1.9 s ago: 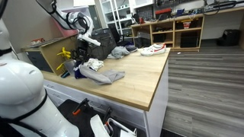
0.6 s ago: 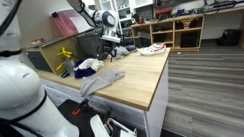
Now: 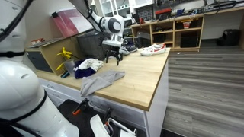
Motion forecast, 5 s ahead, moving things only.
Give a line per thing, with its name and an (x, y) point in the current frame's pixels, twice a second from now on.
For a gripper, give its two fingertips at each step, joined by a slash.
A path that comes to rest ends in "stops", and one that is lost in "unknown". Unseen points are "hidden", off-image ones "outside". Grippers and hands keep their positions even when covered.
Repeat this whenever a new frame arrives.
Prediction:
grey towel: (100, 81) (100, 81) (100, 81) (100, 81) (100, 81) (102, 81) (106, 82) (108, 82) stops
gripper: (117, 65)/(107, 63) (122, 69)/(112, 67) (122, 75)/(113, 72) (122, 77)/(116, 75) (120, 77)/(119, 77) (122, 77)/(122, 77) (128, 80)/(127, 80) (128, 81)/(127, 81) (130, 80)/(125, 78) (128, 69)/(120, 66) (121, 63)/(115, 61)

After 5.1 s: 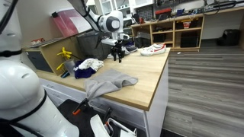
grey towel: (108, 82) (108, 82) (108, 82) (108, 82) (108, 82) (110, 81) (113, 79) (118, 78) (123, 76) (127, 76) (130, 75)
gripper: (120, 62)/(115, 61) (115, 64)/(114, 64) (112, 68)/(112, 68) (112, 70)/(112, 70) (112, 70)/(112, 70) (115, 69)/(115, 69) (120, 66)/(120, 66) (129, 64)/(129, 64) (137, 63)/(137, 63) (145, 64)/(145, 64) (150, 65)/(150, 65)

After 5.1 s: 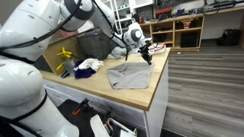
gripper: (150, 65)/(150, 65) (145, 58)/(142, 57) (129, 56)/(123, 54) (122, 62)/(115, 59) (125, 62)/(117, 59) (125, 68)/(117, 65) (127, 69)/(119, 66) (126, 70)/(119, 68) (126, 71)/(123, 70) (126, 70)/(125, 70) (122, 63)/(122, 63)

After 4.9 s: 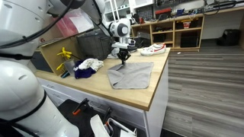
gripper: (123, 64)/(123, 64) (113, 56)/(113, 55) (110, 54)/(106, 52) (118, 55)/(110, 52) (122, 63)/(113, 60) (124, 69)/(114, 67) (125, 73)/(115, 72) (125, 72)/(116, 72) (121, 74)/(119, 74) (118, 73)/(118, 73) (115, 71)/(115, 71)

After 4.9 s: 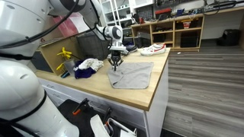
gripper: (115, 71)/(115, 71) (118, 73)/(112, 73) (116, 75)/(115, 75) (111, 71)/(111, 71) (96, 72)/(94, 71) (97, 72)/(88, 71) (111, 70)/(100, 68) (111, 71)/(101, 69) (110, 74)/(100, 72) (106, 77)/(100, 76) (102, 77)/(102, 77)

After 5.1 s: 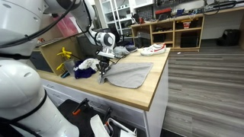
grey towel: (127, 74) (125, 74) (124, 75) (122, 75) stops
gripper: (102, 77)/(101, 77) (93, 75)/(93, 75) (91, 74)/(86, 73) (103, 67)/(94, 64) (115, 62)/(108, 59) (117, 61)/(115, 60) (115, 62)/(114, 62) (114, 65)/(114, 65) (113, 65)/(113, 65) (112, 64)/(112, 64) (114, 62)/(112, 61)

